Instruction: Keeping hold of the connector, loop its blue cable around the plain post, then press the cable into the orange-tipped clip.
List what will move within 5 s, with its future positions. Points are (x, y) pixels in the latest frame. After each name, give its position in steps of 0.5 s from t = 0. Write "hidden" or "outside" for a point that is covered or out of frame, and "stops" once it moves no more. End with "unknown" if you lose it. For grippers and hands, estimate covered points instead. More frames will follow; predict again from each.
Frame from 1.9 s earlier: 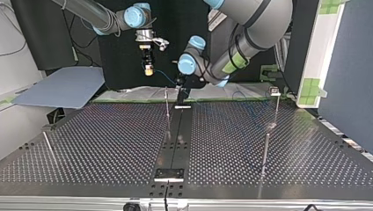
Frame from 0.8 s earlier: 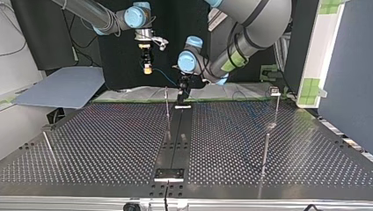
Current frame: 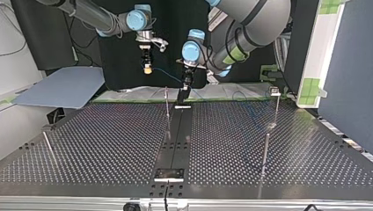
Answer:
robot's left gripper: (185, 89) (184, 91) (182, 94) (181, 97) (181, 97) (181, 98) (182, 99) (183, 100) (183, 99) (184, 98) (185, 93)
robot's right gripper: (149, 70) (146, 75) (140, 80) (138, 81) (137, 82) (136, 86) (134, 90) (136, 92) (135, 92) (136, 91) (138, 89)

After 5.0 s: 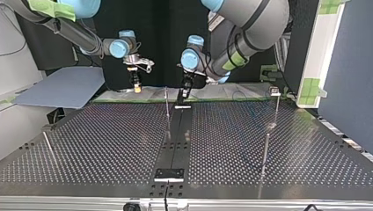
robot's left gripper: (185, 93) (181, 91) (185, 78) (190, 70) (182, 75) (179, 76) (184, 74) (185, 75) (188, 79) (186, 80) (185, 87)
robot's right gripper: (138, 89) (143, 85) (146, 85) (151, 84) (152, 83) (152, 83) (152, 83) stops

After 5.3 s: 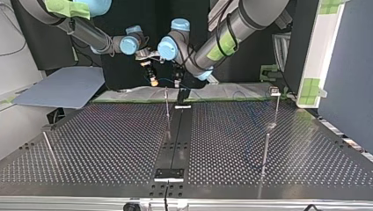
robot's left gripper: (178, 84) (185, 101) (196, 107) (192, 102) (188, 97) (189, 91) (191, 88) (191, 90) (191, 89) (189, 93) (189, 89)

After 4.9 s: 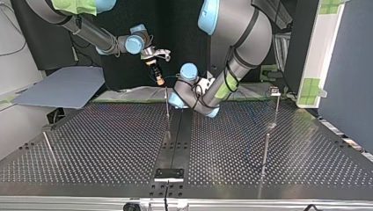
robot's left gripper: (189, 89) (191, 91) (193, 93) (195, 94) (196, 91) (195, 89) (198, 88) (200, 82) (203, 77) stops

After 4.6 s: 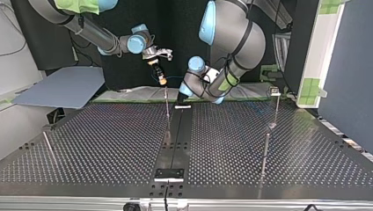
blue cable with connector: (227, 114) (227, 114) (227, 114) (227, 112) (227, 110) (226, 105) (226, 100) (225, 102) (224, 105) stops
robot's left gripper: (203, 77) (200, 78) (200, 79) (197, 83) (198, 87) (196, 83) (193, 70) (187, 78) (186, 86) (187, 92) (185, 90)
robot's right gripper: (163, 81) (163, 81) (163, 81) (162, 80) (158, 82) (155, 83) (149, 85) (147, 88) (145, 90) (143, 92) (141, 92)

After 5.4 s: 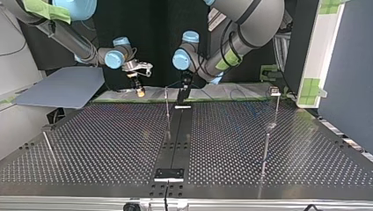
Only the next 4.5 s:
blue cable with connector: (223, 107) (221, 106) (220, 107) (220, 110) (220, 113) (220, 115) (220, 117) stops
robot's left gripper: (186, 88) (183, 84) (180, 89) (182, 93) (181, 100) (185, 102) (188, 106) (185, 113) (187, 113) (185, 107)
robot's right gripper: (142, 93) (133, 96) (135, 96) (134, 96) (132, 96) (133, 96) (130, 101) (128, 104) stops

